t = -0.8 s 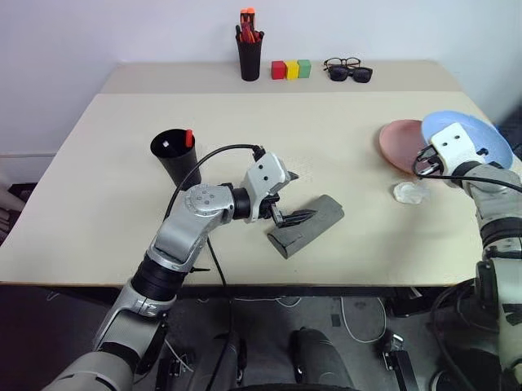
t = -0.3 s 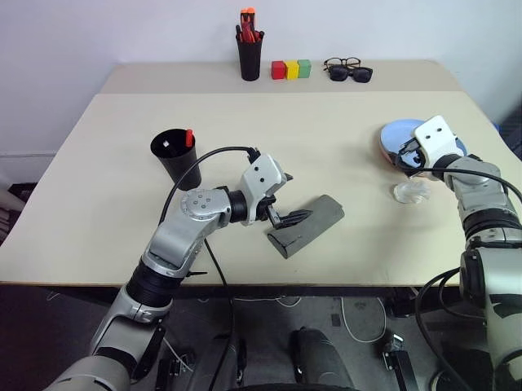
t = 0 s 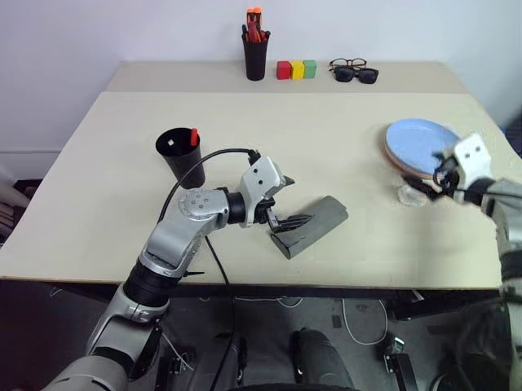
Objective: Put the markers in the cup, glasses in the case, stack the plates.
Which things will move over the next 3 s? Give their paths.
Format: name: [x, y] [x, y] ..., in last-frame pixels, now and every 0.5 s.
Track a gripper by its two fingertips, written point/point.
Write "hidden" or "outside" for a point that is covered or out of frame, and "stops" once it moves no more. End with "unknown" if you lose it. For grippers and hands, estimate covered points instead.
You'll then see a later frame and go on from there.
crumpled white tissue: [411, 192] [411, 192] [423, 151] [422, 143] [418, 157] stops
left gripper: [295, 182]/[314, 217] [296, 184]/[313, 219] [295, 183]/[312, 218] [281, 178]/[301, 210] [248, 176]/[274, 204] [211, 189]/[242, 211] [188, 204]/[219, 226]
right gripper: [431, 155]/[402, 176] [418, 178]/[400, 191] [424, 150]/[412, 156] [423, 138]/[412, 141] [425, 161]/[403, 171] [441, 194]/[407, 212] [452, 220]/[417, 239]

